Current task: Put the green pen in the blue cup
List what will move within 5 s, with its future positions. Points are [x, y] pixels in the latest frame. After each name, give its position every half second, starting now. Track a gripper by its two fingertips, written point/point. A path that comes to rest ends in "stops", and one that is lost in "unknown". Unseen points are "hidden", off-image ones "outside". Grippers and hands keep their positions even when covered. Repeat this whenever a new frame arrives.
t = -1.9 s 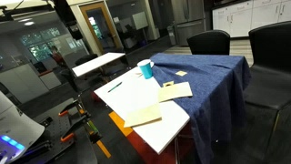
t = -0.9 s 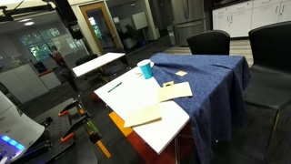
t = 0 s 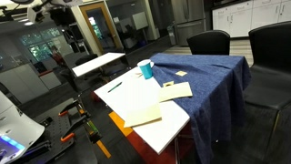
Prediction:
green pen: [115, 87] [115, 87] [115, 87] [115, 87] [115, 87] [115, 87] [115, 87] [115, 87] [115, 86] [118, 83] [113, 75]
gripper: [84, 52]/[78, 52] [90, 60]/[84, 60] [96, 70]/[89, 69] [99, 79]/[92, 77] [104, 83]/[98, 82] [111, 85]/[106, 84] [115, 86]/[111, 85] [118, 86]/[115, 85] [118, 84]/[117, 84] [121, 81]/[120, 81] [118, 73]/[117, 74]

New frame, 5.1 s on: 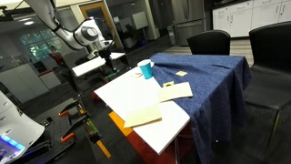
green pen: [113, 74] [111, 62] [114, 53] [119, 46] [122, 43] [125, 43] [129, 39] [132, 35] [132, 33] [132, 35] [134, 39]
gripper: [117, 72]/[116, 72] [113, 61]/[112, 61] [118, 51]/[117, 52] [123, 44]/[121, 45] [124, 43]/[123, 44] [127, 42]/[126, 42] [131, 38]/[131, 39] [134, 33]/[134, 34] [133, 30]/[133, 31] [131, 32]/[132, 32] [134, 36]/[135, 36]

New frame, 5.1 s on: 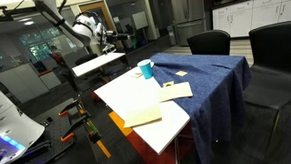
green pen: [135, 40] [136, 45] [138, 50] [139, 53] [141, 57] [143, 61] [144, 64] [146, 66] [147, 68] stops
gripper: [134, 37]/[135, 37] [135, 43]/[136, 43] [138, 49]/[138, 49] [139, 52]/[140, 52] [141, 55]/[141, 54] [143, 59]/[143, 58] [144, 62]/[145, 61] [142, 62]/[144, 59] [141, 57]/[143, 54] [138, 45]/[140, 42] [133, 36]/[135, 33]

